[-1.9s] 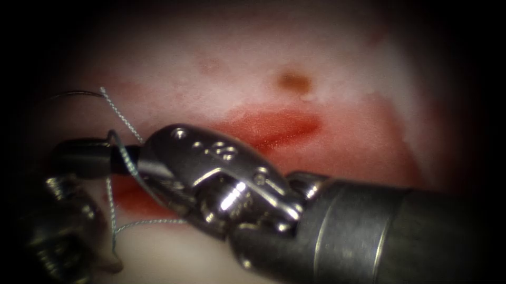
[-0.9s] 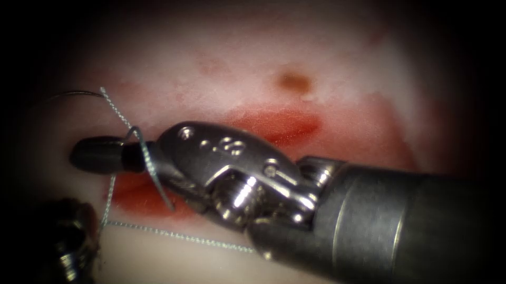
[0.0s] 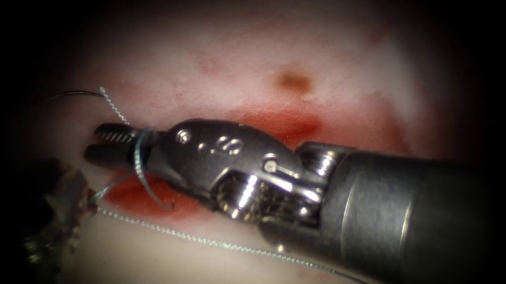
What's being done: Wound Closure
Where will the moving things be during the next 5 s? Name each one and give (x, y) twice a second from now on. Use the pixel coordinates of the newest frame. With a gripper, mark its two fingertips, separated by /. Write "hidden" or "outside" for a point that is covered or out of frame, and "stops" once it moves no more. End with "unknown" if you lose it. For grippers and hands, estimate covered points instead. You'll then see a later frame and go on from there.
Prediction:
blue-green suture thread: (144, 189) (142, 191) (140, 194) (138, 196) (143, 192) (146, 190) (157, 196) (158, 193) (160, 189) (157, 188) (153, 189)
left gripper: (96, 204)/(93, 210) (99, 188)/(99, 194) (103, 173)/(104, 178) (106, 158)/(110, 163) (98, 165)/(101, 170) (111, 178)/(113, 184) (125, 211)/(123, 218) (146, 216)/(143, 223) (167, 222)/(164, 229) (175, 234)/(172, 241) (178, 237)/(175, 244)
right gripper: (96, 131)/(85, 153) (99, 163)/(93, 182) (103, 194)/(100, 210) (107, 226)/(107, 239) (108, 216)/(114, 252) (101, 228)/(103, 239) (110, 212)/(113, 221) (102, 198)/(105, 209) (95, 185)/(96, 196) (109, 161)/(108, 173) (104, 151)/(102, 169)

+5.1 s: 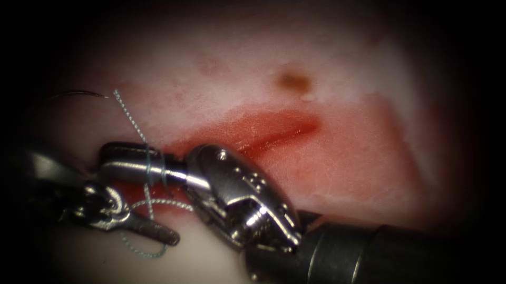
blue-green suture thread: (152, 189) (147, 192) (145, 193) (145, 191) (138, 191) (135, 192) (143, 196) (147, 199) (151, 200) stops
left gripper: (179, 237)/(176, 244) (174, 240)/(171, 247) (173, 242)/(169, 249) (177, 244)/(174, 251) (178, 246)/(175, 253) (177, 247)/(174, 254) (174, 244)/(171, 251) (176, 241)/(172, 248) (180, 242)/(177, 249) (184, 244)/(181, 251) (184, 244)/(180, 251)
right gripper: (102, 150)/(100, 170) (105, 154)/(98, 178) (108, 154)/(99, 177) (108, 149)/(102, 162) (109, 143)/(102, 153) (119, 140)/(109, 148) (139, 131)/(119, 149) (153, 123)/(116, 158) (149, 126)/(125, 148) (145, 129)/(134, 137) (142, 128)/(131, 136)

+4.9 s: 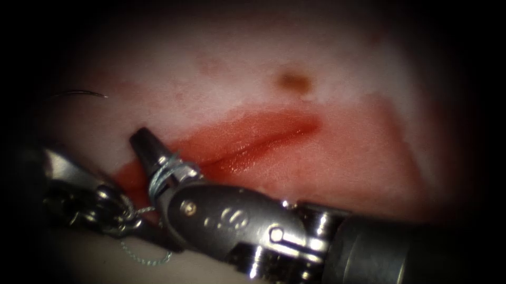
blue-green suture thread: (154, 200) (150, 200) (146, 200) (146, 208) (139, 194) (133, 183) (125, 212) (123, 222) (123, 224) (123, 224) (126, 227)
left gripper: (184, 244)/(181, 251) (181, 246)/(178, 253) (151, 223)/(148, 230) (144, 223)/(141, 230) (115, 221)/(111, 229) (95, 228)/(92, 236) outside outside outside outside outside
right gripper: (143, 129)/(132, 136) (138, 126)/(126, 134) (148, 151)/(138, 159) (168, 145)/(130, 182) (181, 179)/(157, 206) (190, 200)/(183, 212) (217, 148)/(210, 161) (200, 108)/(173, 144) (161, 123)/(143, 146) (137, 143)/(123, 163) (135, 120)/(124, 136)

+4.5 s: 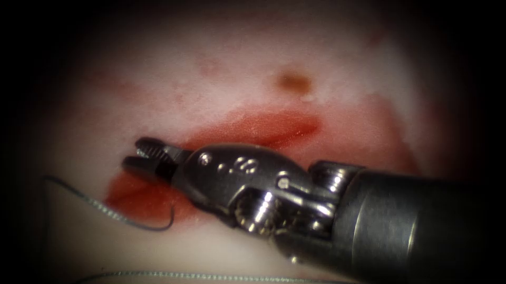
blue-green suture thread: (123, 224) (126, 227) (128, 231) (131, 233) (135, 233) (140, 231) (149, 220) (158, 209) (152, 205) (138, 205) (138, 205)
left gripper: outside outside outside outside outside outside outside (114, 221)/(110, 228) outside outside (126, 256)/(124, 264)
right gripper: (137, 143)/(123, 163) (135, 120)/(124, 136) (133, 98)/(125, 110) (132, 73)/(127, 83) (138, 41)/(134, 51) (141, 15)/(138, 25) (130, 13)/(126, 23) (119, 10)/(115, 21) stops

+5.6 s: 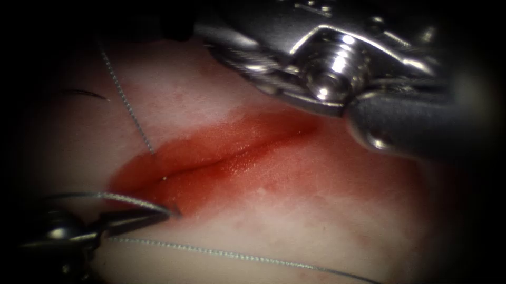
blue-green suture thread: (138, 205) (144, 206) (149, 206) (154, 207) (154, 207) (154, 207) (152, 209) (149, 212) (144, 210) (133, 189) (123, 167)
left gripper: (169, 214)/(138, 280) (178, 211)/(143, 278) (187, 208)/(147, 277) (196, 205)/(151, 275) (176, 226)/(138, 281) (181, 236)/(159, 274) (193, 235)/(182, 261) (199, 233)/(192, 249) (203, 231)/(200, 240) outside outside
right gripper: (112, 14)/(108, 26) (107, 16)/(103, 27) (102, 17)/(98, 29) (96, 19)/(92, 30) (94, 19)/(90, 31) (91, 20)/(87, 31) (88, 21)/(84, 32) (87, 22)/(83, 33) (86, 23)/(82, 34) (88, 25)/(84, 36) (89, 28)/(85, 38)

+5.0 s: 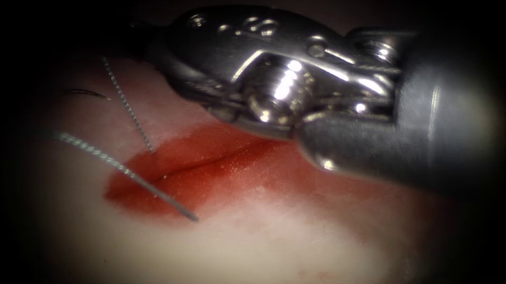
blue-green suture thread: (123, 167) (119, 176) (116, 184) (118, 189) (129, 181) (131, 165) (131, 155) (134, 151) (141, 146) (133, 170) (144, 174)
left gripper: outside outside (99, 211)/(95, 217) (89, 174)/(89, 180) (102, 224)/(101, 230) (105, 273)/(101, 279) (93, 265)/(90, 271) (84, 251)/(81, 257) (65, 211)/(63, 219) (50, 136)/(49, 144) (97, 158)/(98, 169)
right gripper: (89, 28)/(85, 38) (97, 107)/(95, 118) (104, 187)/(105, 199) (93, 232)/(95, 244) (61, 214)/(63, 225) (37, 166)/(38, 179) (41, 149)/(41, 163) (57, 153)/(56, 165) (73, 161)/(70, 174) (89, 225)/(89, 238) (86, 227)/(89, 239)

